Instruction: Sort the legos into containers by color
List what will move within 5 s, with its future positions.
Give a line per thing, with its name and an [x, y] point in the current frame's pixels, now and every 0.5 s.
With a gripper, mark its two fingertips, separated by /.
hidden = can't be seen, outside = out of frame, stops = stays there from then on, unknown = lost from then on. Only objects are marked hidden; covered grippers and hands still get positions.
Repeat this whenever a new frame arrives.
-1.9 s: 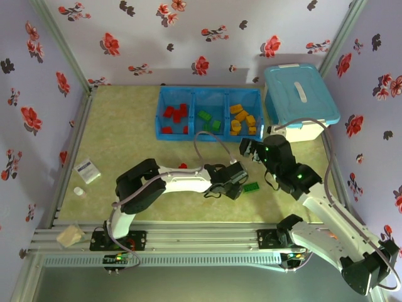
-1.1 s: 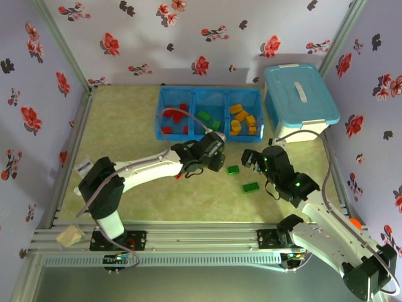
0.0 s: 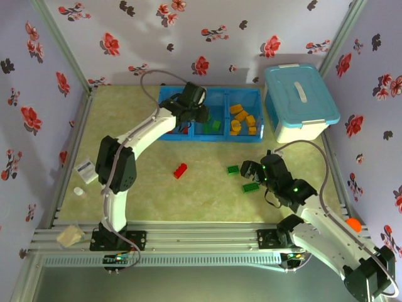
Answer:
medium green lego brick: [233, 170] [233, 170] [233, 170] hidden hidden hidden hidden hidden [208, 128] stops
robot's left gripper: [197, 112]/[204, 114] [194, 109]/[206, 111] [184, 109]/[197, 112] [173, 130]/[185, 132] [162, 144]/[175, 146] [155, 159]/[168, 160] [156, 164]/[168, 165] [163, 174]/[175, 176] [172, 177]/[184, 180] [195, 177]/[206, 185] [225, 177]/[236, 188]
robot's right gripper: [247, 166]/[267, 173] [246, 167]/[267, 174] [241, 171]/[261, 177] [228, 169]/[247, 170] [227, 171]/[243, 170] [223, 170]/[232, 169] [210, 146]/[220, 145] [205, 130]/[214, 128] [201, 122]/[218, 121] [213, 123]/[233, 123] [244, 133]/[268, 137]

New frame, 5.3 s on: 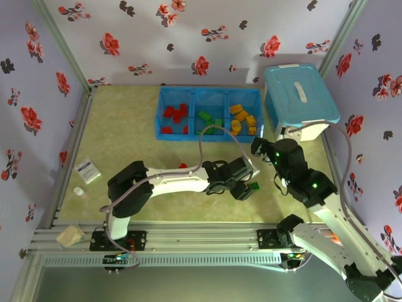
long green lego brick: [251, 187] [251, 187] [251, 187] [241, 168] [226, 139] [211, 109] [207, 105] [204, 110] [202, 115] stops
robot's left gripper: [239, 180]/[249, 191] [244, 184]/[253, 195] [247, 185]/[254, 195] [242, 182]/[246, 187] [220, 136]/[226, 140] [206, 109]/[212, 111] [202, 106]/[208, 108] [198, 106]/[211, 109] [172, 124]/[187, 127] [154, 169]/[169, 170] [169, 173]/[181, 175]
robot's right gripper: [260, 138]/[284, 145] [270, 146]/[294, 155] [272, 150]/[296, 159] [271, 152]/[295, 161] [265, 161]/[288, 170] [255, 170]/[275, 179] [251, 172]/[270, 181] [250, 172]/[269, 182] [244, 170]/[263, 178] [227, 167]/[247, 171] [219, 167]/[240, 170]

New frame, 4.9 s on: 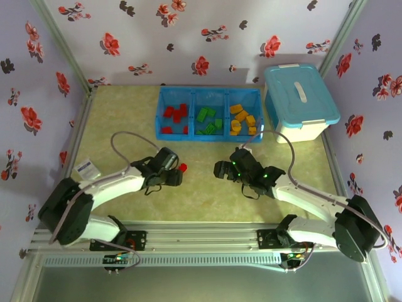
red lego brick: [180, 171] hidden hidden hidden hidden hidden [176, 125] [176, 128] stops
robot's left gripper: [165, 175]/[178, 176] [178, 169]/[185, 170] [179, 167]/[183, 168] [172, 152]/[176, 152] [162, 120]/[167, 120] [165, 113]/[169, 113] [168, 113]/[176, 113] [157, 105]/[172, 104] [127, 117]/[151, 116] [107, 141]/[133, 139] [105, 159]/[129, 156]
robot's right gripper: [219, 168]/[240, 171] [223, 166]/[244, 170] [223, 167]/[244, 171] [225, 167]/[246, 171] [225, 167]/[246, 172] [225, 167]/[246, 172] [227, 167]/[248, 172] [233, 166]/[255, 170] [252, 150]/[277, 154] [276, 152]/[303, 157] [279, 163]/[305, 169]

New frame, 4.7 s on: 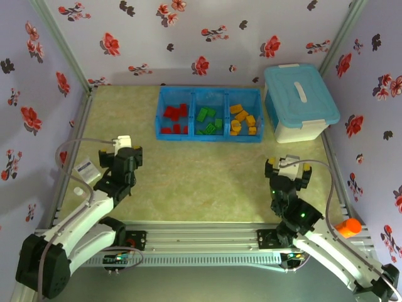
robot's left gripper: [107, 149]/[132, 147] [102, 163]/[126, 158] [96, 160]/[119, 152] [96, 155]/[119, 147] [100, 151]/[123, 145] [110, 145]/[134, 143] [101, 138]/[124, 134] [104, 141]/[126, 137] stops
robot's right gripper: [276, 158]/[303, 163] [289, 161]/[313, 172] [299, 158]/[320, 173] [301, 156]/[320, 172] [297, 150]/[315, 164] [275, 142]/[296, 148] [276, 135]/[298, 142] stops

